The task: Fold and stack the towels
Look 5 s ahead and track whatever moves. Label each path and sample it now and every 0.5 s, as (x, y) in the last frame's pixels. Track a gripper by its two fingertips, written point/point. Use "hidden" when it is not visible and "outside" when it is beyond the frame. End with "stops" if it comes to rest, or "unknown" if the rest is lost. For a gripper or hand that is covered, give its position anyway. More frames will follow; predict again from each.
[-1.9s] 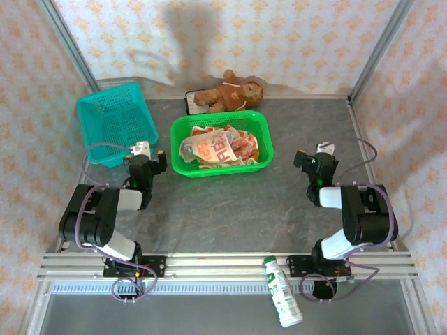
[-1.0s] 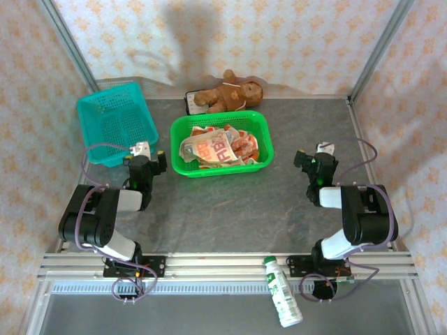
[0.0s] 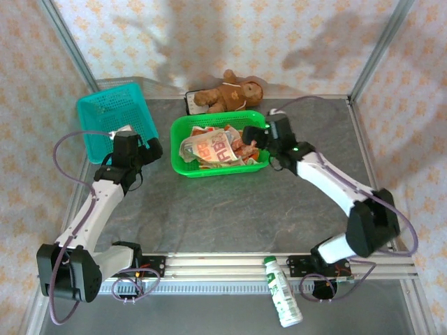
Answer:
striped RABBIT towel: (210, 147) (209, 147) (215, 148) (243, 146) (265, 145) (288, 145) (302, 144) (301, 126) (225, 116) (209, 137) (208, 156)
green basket: (221, 144) (221, 144) (225, 144) (243, 144) (268, 143) (293, 142) (311, 141) stops
orange patterned towel: (227, 147) (227, 147) (232, 146) (255, 145) (279, 145) (303, 145) (318, 145) stops
robot's left gripper: (130, 155)/(154, 144) (132, 160)/(156, 150) (133, 162)/(157, 151) (134, 162)/(158, 152) (137, 162)/(160, 152) (137, 163)/(160, 153) (138, 163)/(161, 154) (138, 163)/(161, 153) (136, 159)/(159, 149) (126, 158)/(150, 147) (126, 161)/(150, 150)
robot's right gripper: (248, 132)/(272, 136) (215, 155)/(229, 154) (215, 153)/(225, 153) (268, 151)/(274, 152) (318, 152)/(324, 154) (317, 145)/(326, 149) (322, 147)/(322, 147) (311, 91)/(311, 91) (231, 65)/(231, 65) (202, 96)/(202, 96) (188, 109)/(199, 110)

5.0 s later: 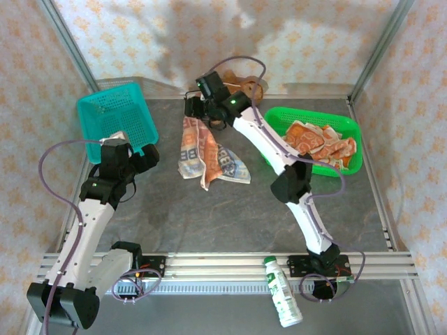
striped RABBIT towel: (208, 156) (208, 158) (208, 158) (207, 158) (205, 159) (203, 160) (201, 159) (194, 150) (197, 130) (200, 110) (201, 145)
robot's left gripper: (126, 161)/(151, 150) (158, 175)/(176, 168) (183, 182)/(189, 180) (188, 181)/(188, 181) (180, 177)/(180, 177) (180, 178)/(180, 178) (178, 178)/(178, 178) (173, 124)/(173, 124) (167, 84)/(167, 84) (163, 80)/(163, 80) (143, 110)/(143, 110)
robot's right gripper: (188, 110)/(199, 111) (217, 140)/(227, 140) (237, 160)/(246, 160) (238, 160)/(247, 160) (239, 174)/(246, 175) (236, 186)/(243, 187) (240, 185)/(240, 185) (234, 129)/(234, 129) (239, 69)/(239, 69) (246, 75)/(246, 75) (256, 102)/(256, 102)

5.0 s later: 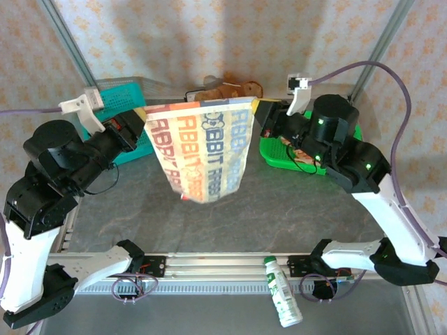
striped RABBIT towel: (201, 145) (211, 163) (209, 157) (209, 162) (209, 168) (208, 170) (208, 172) (208, 173) (208, 174) (208, 174) (208, 188)
robot's left gripper: (142, 110)/(143, 110) (164, 106)/(164, 106) (176, 112)/(176, 112) (178, 145)/(178, 145) (180, 170)/(180, 170) (177, 173)/(177, 173) (176, 182)/(176, 182) (177, 196)/(177, 196) (171, 199)/(183, 194) (184, 176)/(187, 175) (184, 192)/(186, 191)
robot's right gripper: (256, 102)/(256, 102) (243, 98)/(243, 98) (234, 104)/(234, 104) (241, 141)/(241, 141) (243, 162)/(243, 162) (242, 168)/(242, 168) (240, 180)/(240, 180) (242, 192)/(242, 192) (239, 191)/(246, 192) (225, 168)/(229, 168) (230, 187)/(233, 187)

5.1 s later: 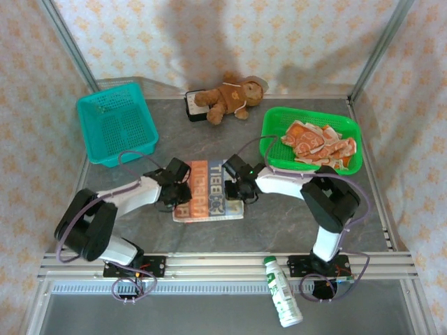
robot's left gripper: (183, 199)/(185, 198) (175, 186)/(180, 184) (177, 171)/(180, 170) (175, 174)/(178, 173) (171, 170)/(176, 168) (172, 169)/(178, 167) (175, 168)/(175, 168) (172, 160)/(172, 160) (167, 186)/(177, 183) (165, 194)/(173, 190) (170, 201)/(174, 199)
robot's right gripper: (230, 195)/(233, 195) (227, 179)/(231, 179) (233, 167)/(237, 167) (234, 166)/(237, 166) (237, 163)/(242, 164) (235, 164)/(240, 165) (236, 163)/(236, 163) (238, 154)/(238, 154) (235, 185)/(242, 185) (233, 184)/(241, 184) (236, 191)/(243, 191)

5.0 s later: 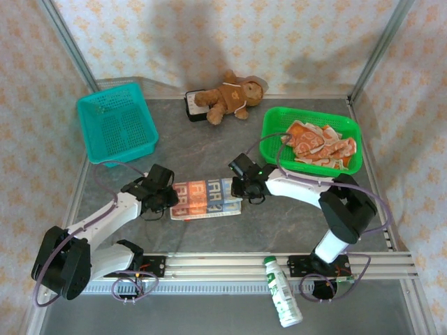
robot's left gripper: (170, 201)/(174, 199) (169, 204)/(174, 202) (171, 203)/(171, 203) (168, 202)/(168, 201) (165, 208)/(165, 208) (164, 221)/(171, 217) (166, 210)/(177, 205) (166, 207)/(177, 202) (145, 174)/(160, 166) (134, 137)/(156, 128) (172, 124)/(188, 114)
robot's right gripper: (236, 191)/(243, 191) (236, 193)/(243, 193) (238, 194)/(241, 195) (239, 193)/(239, 193) (239, 203)/(239, 203) (236, 206)/(243, 206) (229, 195)/(239, 195) (228, 194)/(238, 194) (223, 186)/(243, 186) (224, 178)/(249, 178) (232, 178)/(257, 179)

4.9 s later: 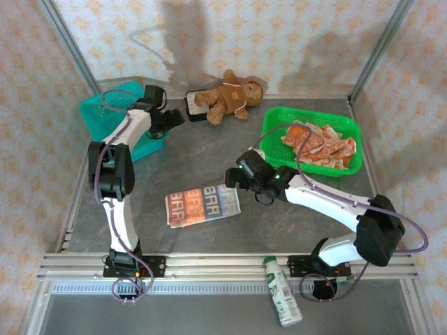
teal basket: (123, 123) (134, 120) (145, 117) (156, 114) (174, 110) (174, 110) (173, 110) (144, 125) (138, 128) stops
brown teddy bear: (230, 96) (231, 96) (232, 95) (233, 95) (252, 95) stops
small black and white box: (199, 105) (200, 103) (201, 101) (203, 100) (214, 99) stops
robot's left gripper: (162, 131)/(179, 122) (171, 116)/(189, 105) (129, 146)/(151, 134) (167, 144)/(187, 132) (174, 142)/(195, 132) (187, 118)/(201, 118) (205, 130)/(211, 131) (186, 139)/(190, 140) (167, 139)/(188, 137) (152, 189)/(172, 180) (162, 215)/(174, 210)
robot's right gripper: (231, 177)/(256, 179) (235, 178)/(260, 181) (230, 181)/(255, 183) (231, 180)/(255, 182) (234, 182)/(259, 185) (235, 182)/(259, 185) (239, 182)/(264, 186) (238, 185)/(262, 188) (233, 185)/(258, 186) (225, 181)/(249, 182) (221, 183)/(245, 182)

